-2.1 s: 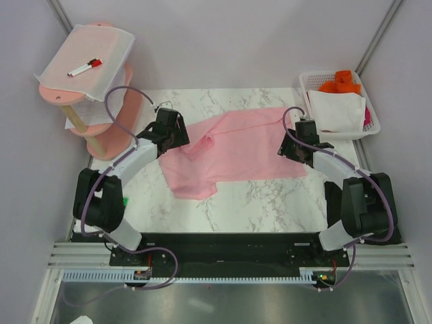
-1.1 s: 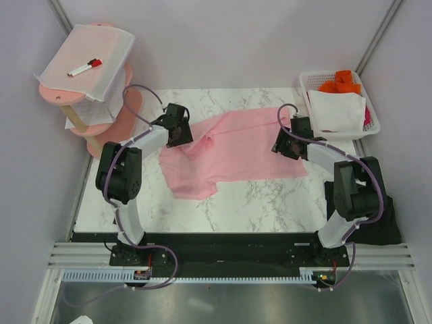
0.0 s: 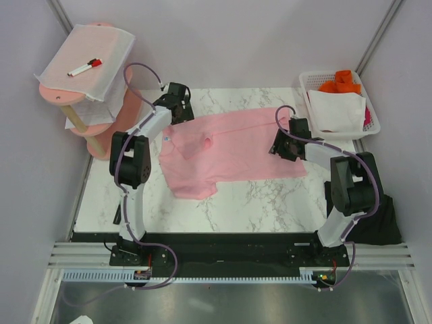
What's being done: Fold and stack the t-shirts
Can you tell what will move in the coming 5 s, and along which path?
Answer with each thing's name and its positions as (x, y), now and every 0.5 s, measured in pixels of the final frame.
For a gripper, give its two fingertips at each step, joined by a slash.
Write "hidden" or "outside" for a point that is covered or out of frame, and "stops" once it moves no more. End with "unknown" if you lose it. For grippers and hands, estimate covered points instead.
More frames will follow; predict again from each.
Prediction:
robot's left gripper: (168, 124)/(187, 119) (160, 156)/(180, 150) (169, 187)/(190, 181) (170, 197)/(189, 191) (178, 191)/(191, 186) (185, 197)/(197, 193) (189, 200)/(201, 196) (195, 202)/(195, 202) (194, 180)/(194, 180) (192, 182)/(192, 182) (188, 181)/(188, 181)
robot's right gripper: (270, 152)/(281, 156) (288, 152)/(299, 157) (300, 179)/(309, 185) (299, 170)/(299, 170) (297, 170)/(297, 170) (296, 169)/(296, 169) (294, 171)/(294, 171) (295, 166)/(295, 166) (300, 164)/(301, 164) (302, 167)/(312, 174) (301, 173)/(301, 173)

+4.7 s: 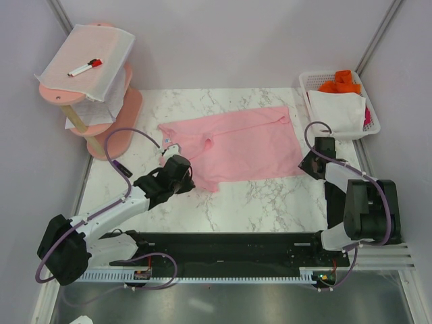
pink t-shirt: (229, 147) (229, 148) (229, 139) (228, 137) (227, 136) (227, 136) (227, 136) (227, 136) (227, 136) (229, 137) (230, 153)
robot's left gripper: (192, 182)/(192, 182) (184, 180)/(184, 180) (174, 152)/(174, 152) (174, 137)/(174, 137) (175, 129)/(175, 129) (169, 120)/(187, 114) (166, 129)/(186, 123) (189, 143)/(189, 143) (189, 148)/(189, 148) (188, 145)/(188, 145) (187, 128)/(187, 128)
robot's right gripper: (301, 167)/(308, 172) (301, 172)/(301, 172) (301, 144)/(301, 144) (293, 127)/(293, 127) (279, 113)/(290, 123) (275, 112)/(288, 122) (269, 108)/(284, 117) (261, 95)/(261, 95) (259, 119)/(259, 119) (263, 124)/(263, 124) (260, 159)/(260, 159)

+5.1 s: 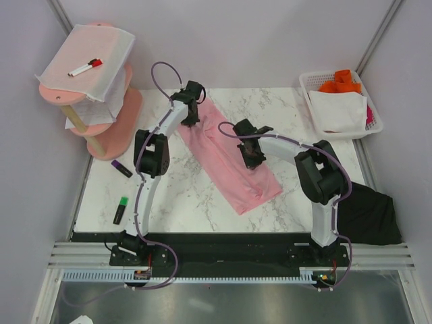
robot's left gripper: (190, 126)/(190, 126) (198, 128)/(198, 128) (224, 170)/(224, 170) (228, 178)/(228, 178) (223, 181)/(223, 181) (214, 183)/(214, 183) (213, 179)/(213, 179) (207, 180)/(207, 180) (206, 182)/(206, 182) (208, 181)/(208, 181) (209, 181)/(209, 181)
robot's right gripper: (252, 168)/(252, 168) (234, 140)/(234, 140) (224, 119)/(224, 119) (218, 120)/(218, 120) (222, 122)/(222, 122) (246, 116)/(246, 116) (244, 124)/(244, 124) (207, 153)/(207, 153) (217, 168)/(217, 168) (228, 167)/(228, 167) (215, 168)/(215, 168)

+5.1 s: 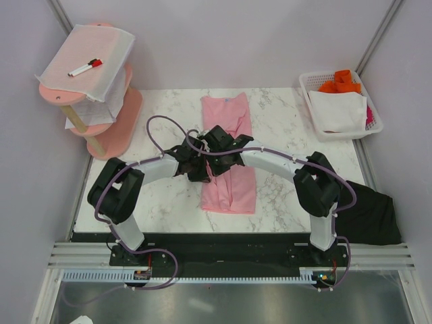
pink t-shirt: (227, 154) (229, 155) (229, 155) (229, 155) (227, 158) (225, 161) (225, 161) (225, 159) (226, 147) (227, 141) (227, 138)
robot's left gripper: (209, 181)/(209, 181) (207, 184)/(207, 184) (206, 185)/(206, 185) (206, 185)/(206, 185) (203, 188)/(203, 188) (185, 192)/(202, 189) (190, 211)/(199, 210) (199, 214)/(199, 214) (208, 178)/(208, 178) (207, 152)/(207, 152) (198, 139)/(214, 135)
robot's right gripper: (213, 174)/(213, 174) (208, 180)/(208, 180) (216, 183)/(216, 183) (226, 179)/(226, 179) (239, 173)/(239, 173) (254, 185)/(269, 185) (241, 212)/(253, 214) (245, 216)/(245, 216) (248, 177)/(248, 177) (244, 152)/(244, 152) (237, 136)/(251, 141)

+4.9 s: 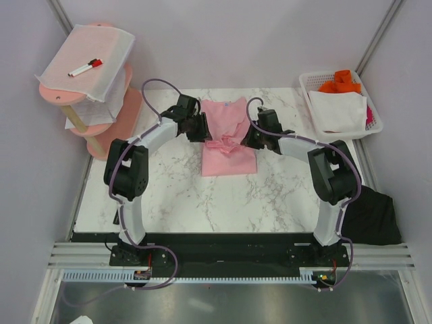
pink t-shirt: (227, 138) (227, 138) (227, 138) (227, 138) (227, 138) (227, 138) (227, 139) (225, 151) (223, 145) (222, 142) (223, 136)
robot's left gripper: (205, 141)/(211, 139) (193, 149)/(209, 146) (202, 170)/(202, 170) (201, 169)/(201, 169) (188, 172)/(205, 168) (198, 173)/(206, 171) (208, 170)/(208, 170) (203, 190)/(203, 190) (202, 162)/(202, 162) (204, 133)/(204, 133) (199, 122)/(199, 122)
robot's right gripper: (242, 143)/(243, 143) (239, 130)/(252, 134) (242, 156)/(242, 156) (236, 137)/(236, 137) (248, 139)/(257, 142) (252, 164)/(261, 168) (252, 171)/(252, 171) (253, 187)/(253, 187) (251, 158)/(251, 158) (242, 128)/(242, 128) (242, 116)/(242, 116)

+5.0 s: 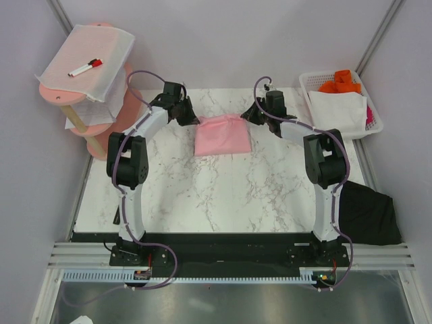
robot's left gripper: (199, 122)/(199, 122) (187, 129)/(203, 121) (211, 120)/(211, 120) (221, 139)/(221, 139) (218, 144)/(218, 144) (214, 137)/(214, 137) (233, 150)/(235, 150) (233, 158)/(245, 159) (233, 156)/(246, 158) (233, 158)/(246, 159) (231, 162)/(244, 163)
robot's right gripper: (242, 116)/(242, 116) (239, 117)/(254, 122) (236, 113)/(236, 113) (226, 122)/(226, 122) (230, 131)/(230, 131) (240, 120)/(240, 120) (283, 144)/(292, 144) (300, 177)/(318, 177) (313, 189)/(332, 187) (323, 200)/(341, 195) (335, 201)/(335, 201)

